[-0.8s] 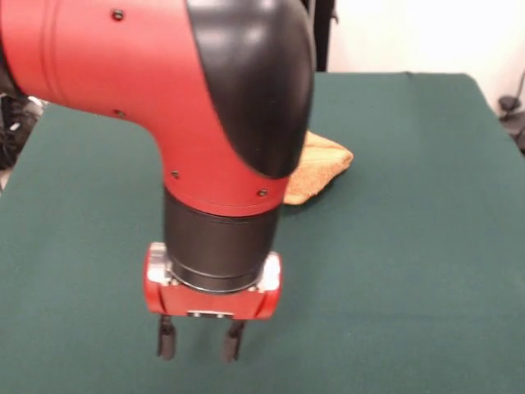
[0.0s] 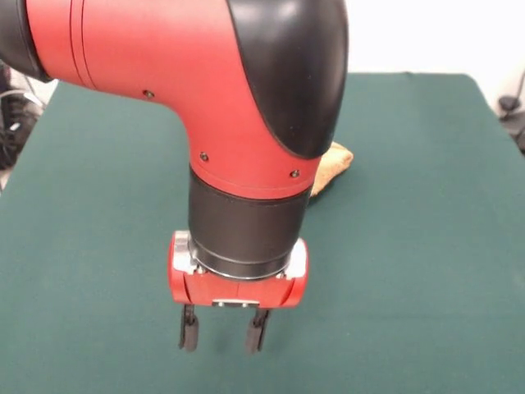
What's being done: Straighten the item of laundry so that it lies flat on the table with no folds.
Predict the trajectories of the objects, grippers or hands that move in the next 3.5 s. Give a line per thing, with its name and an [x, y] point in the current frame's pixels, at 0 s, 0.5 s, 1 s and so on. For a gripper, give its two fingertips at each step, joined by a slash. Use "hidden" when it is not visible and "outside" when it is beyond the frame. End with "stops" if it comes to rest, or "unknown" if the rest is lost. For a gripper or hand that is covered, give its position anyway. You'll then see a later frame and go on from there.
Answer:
gripper: [260, 341]/[213, 339] [260, 316]/[213, 314] [263, 308]/[214, 306] [265, 308]/[216, 306] [263, 308]/[214, 306] [256, 302]/[209, 300] [249, 236]/[205, 233] [229, 145]/[187, 141]

